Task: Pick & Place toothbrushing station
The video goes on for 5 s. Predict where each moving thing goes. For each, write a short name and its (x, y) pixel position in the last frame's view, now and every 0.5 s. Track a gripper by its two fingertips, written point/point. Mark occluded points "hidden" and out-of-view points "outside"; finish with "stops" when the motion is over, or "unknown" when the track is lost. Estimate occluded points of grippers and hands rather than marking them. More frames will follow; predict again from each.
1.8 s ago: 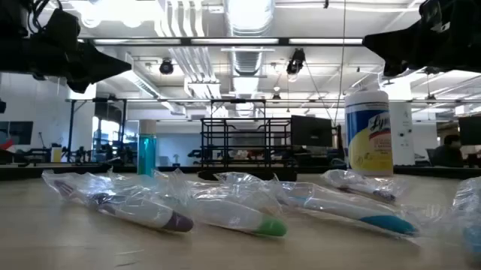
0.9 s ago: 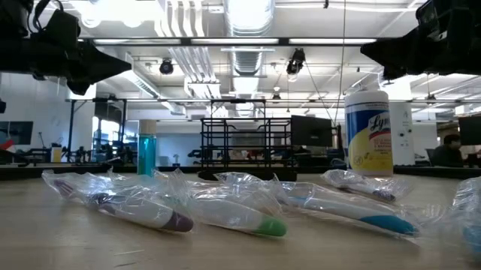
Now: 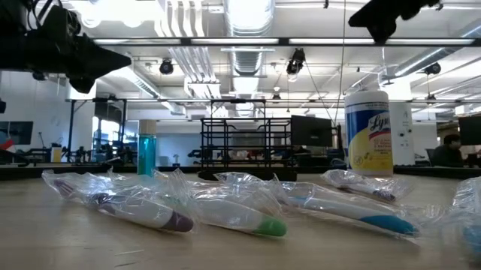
robot's left gripper: (129, 66)/(129, 66) (128, 67)/(128, 66) (128, 67)/(128, 66) (128, 67)/(128, 67) (127, 72)/(127, 71) (127, 73)/(127, 73) stops
robot's right gripper: (351, 20)/(350, 22) outside outside outside outside outside outside outside outside outside outside

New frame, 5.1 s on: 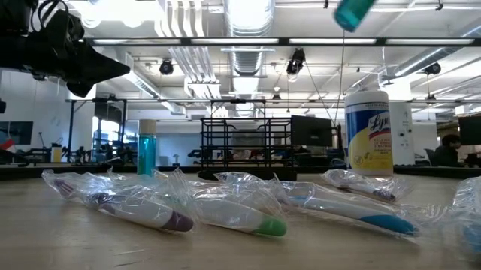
small blue mouthwash bottle: (358, 3) (335, 13) (305, 29) (256, 55) (252, 75) (249, 86) (249, 92) (253, 99) (256, 106) (256, 115) (254, 127)
robot's left gripper: (127, 76)/(127, 75) (127, 76)/(127, 76) (128, 68)/(128, 67) (129, 62)/(129, 62) stops
robot's right gripper: outside outside/(339, 0) outside/(308, 3) (256, 44)/(255, 47) (245, 58)/(245, 61) (253, 72)/(253, 76) (250, 81)/(250, 84) (257, 94)/(256, 96) (255, 91)/(255, 94) (259, 99)/(259, 101) (252, 111)/(252, 113)

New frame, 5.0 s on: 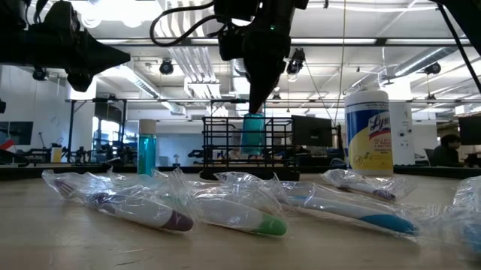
small blue mouthwash bottle: (254, 127) (251, 135) (248, 143) stops
robot's left gripper: (129, 63)/(129, 63) (129, 63)/(129, 63) (129, 64)/(129, 63) (129, 64)/(129, 64) (129, 64)/(129, 63) (129, 64)/(129, 64) (128, 69)/(128, 68) (128, 69)/(128, 68) (128, 68)/(128, 67) (128, 68)/(128, 67) (132, 39)/(132, 39)
robot's right gripper: (252, 111)/(252, 113) (249, 119)/(250, 121) (246, 135)/(246, 135) (241, 125)/(242, 127) (245, 122)/(245, 125) (242, 62)/(240, 69) outside outside outside outside (361, 4)/(361, 4)

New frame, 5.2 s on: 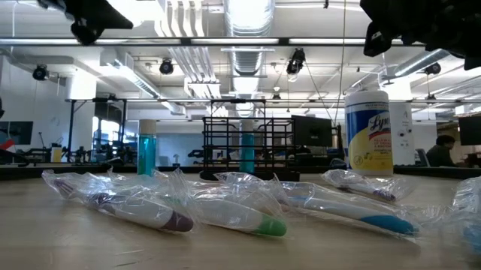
small blue mouthwash bottle: (147, 149) (147, 149) (147, 149) (147, 149) (147, 149) (147, 149) (147, 149) (147, 149) (147, 149) (147, 149) (111, 163)
robot's left gripper: (137, 35)/(137, 34) (154, 41)/(153, 38) (173, 59)/(161, 54) (165, 78)/(144, 71) (162, 110)/(141, 108) (154, 124)/(133, 124) (157, 123)/(134, 124) (164, 123)/(140, 124) (165, 127)/(141, 128) (160, 127)/(148, 128) (154, 128)/(148, 128)

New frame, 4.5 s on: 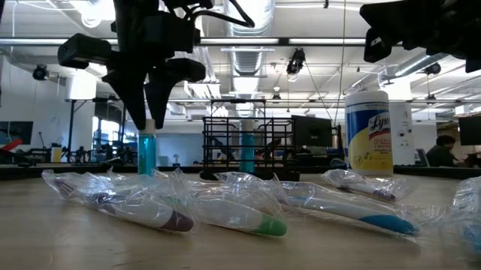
small blue mouthwash bottle: (147, 149) (111, 163) (80, 175) (74, 178) (74, 178) (74, 178) (74, 178) (75, 157) (78, 127) (72, 117) (92, 90)
robot's left gripper: (160, 127)/(148, 128) (154, 128)/(148, 128) (155, 117)/(152, 117) (92, 115)/(92, 108) (47, 151)/(48, 148) (51, 175)/(49, 177) (49, 194)/(44, 200) (52, 158)/(47, 158) (59, 136)/(54, 137) (53, 118)/(47, 117) (60, 100)/(53, 99)
robot's right gripper: (361, 10)/(361, 10) (361, 10)/(361, 10) (361, 10)/(361, 10) (361, 12)/(361, 13) (361, 11)/(361, 11) (361, 11)/(361, 11) (361, 10)/(361, 10) (361, 10)/(361, 10) (360, 12)/(360, 12) (353, 28)/(353, 28) (335, 41)/(335, 41)

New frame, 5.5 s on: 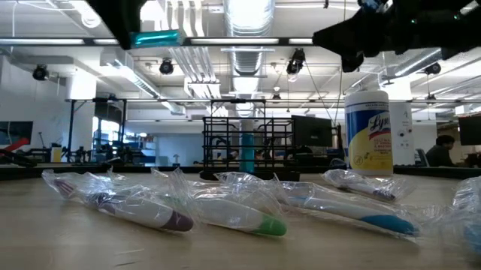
small blue mouthwash bottle: (148, 40) (186, 24) (189, 22) (202, 13) hidden hidden hidden (252, 8) stops
robot's left gripper: (139, 47)/(133, 49) (171, 36)/(166, 38) (174, 34)/(169, 36) (187, 22)/(184, 27) outside/(210, 6) (224, 2)/(223, 11) (231, 6)/(229, 15) (233, 6)/(231, 14) (234, 7)/(232, 15) (235, 4)/(233, 15) outside
robot's right gripper: (311, 36)/(310, 40) (294, 28)/(290, 39) (295, 29)/(291, 41) (294, 24)/(290, 37) (290, 17)/(288, 33) outside/(284, 17) (267, 1)/(271, 17) outside/(267, 13) (264, 5)/(265, 11) (264, 6)/(265, 10) (273, 3)/(274, 7)

